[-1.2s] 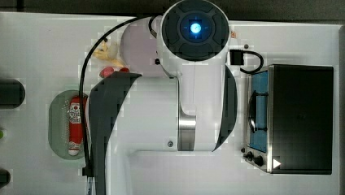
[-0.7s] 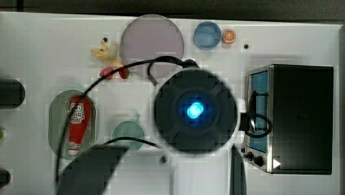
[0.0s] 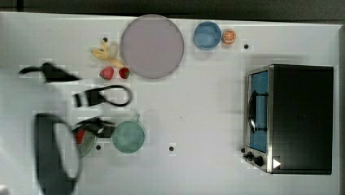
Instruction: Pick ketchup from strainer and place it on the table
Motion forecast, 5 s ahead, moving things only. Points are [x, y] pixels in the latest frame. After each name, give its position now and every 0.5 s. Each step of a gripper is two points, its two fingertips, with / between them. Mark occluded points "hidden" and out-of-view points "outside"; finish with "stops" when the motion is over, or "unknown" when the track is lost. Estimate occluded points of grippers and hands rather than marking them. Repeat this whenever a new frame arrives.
red ketchup bottle: [78, 124] [78, 124] [78, 124] [78, 124] [78, 124] [78, 124] [80, 126] [65, 115] [69, 95] [125, 69] hidden
gripper: [107, 126]/[76, 110] [74, 129]/[42, 119] [64, 138]/[35, 135] [76, 138]/[50, 138] [85, 130]/[61, 129] [88, 125]/[71, 123] [88, 129]/[73, 128] [71, 122]/[53, 117] [71, 105]/[50, 98] [151, 76]/[132, 71] [218, 77]/[201, 69]

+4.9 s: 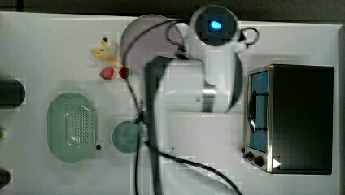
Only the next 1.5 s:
gripper: [209, 72]/[191, 64] [213, 92]/[197, 85] [187, 112]/[172, 107] [190, 109]/[170, 102]

